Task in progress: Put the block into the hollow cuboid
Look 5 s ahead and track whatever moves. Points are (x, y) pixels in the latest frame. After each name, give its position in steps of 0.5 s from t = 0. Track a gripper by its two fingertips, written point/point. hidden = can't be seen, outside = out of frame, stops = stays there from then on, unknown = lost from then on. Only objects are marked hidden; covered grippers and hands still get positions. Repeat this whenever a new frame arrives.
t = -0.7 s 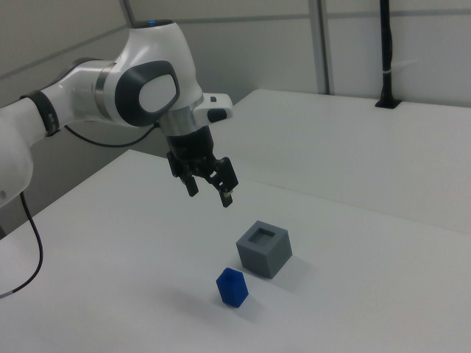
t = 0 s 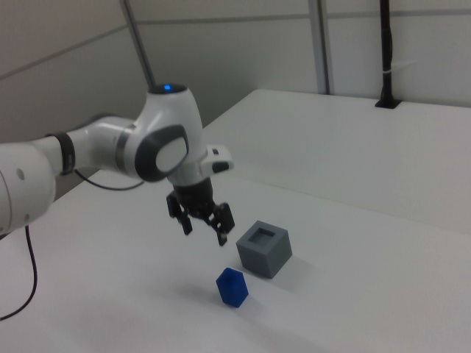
blue block: (232, 287) (232, 287) (231, 287) (229, 264) (231, 236) (245, 231) (258, 226) (259, 226) (260, 226) (258, 227) (256, 230)
gripper: (223, 242)/(191, 232) (240, 279)/(209, 268) (241, 287)/(213, 277) (231, 278)/(214, 272) (235, 225)/(218, 220) (257, 228)/(241, 222) (261, 225)/(245, 218) (262, 224)/(245, 219) (264, 225)/(248, 221) (262, 227)/(246, 221) (256, 235)/(241, 228)

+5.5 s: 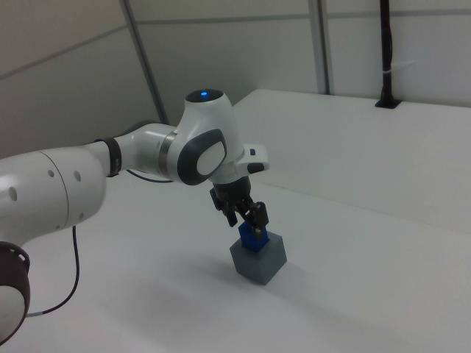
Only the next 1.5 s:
gripper: (258, 236)/(236, 225) (226, 212)/(198, 200) (201, 210)/(172, 199) (208, 210)/(179, 199)

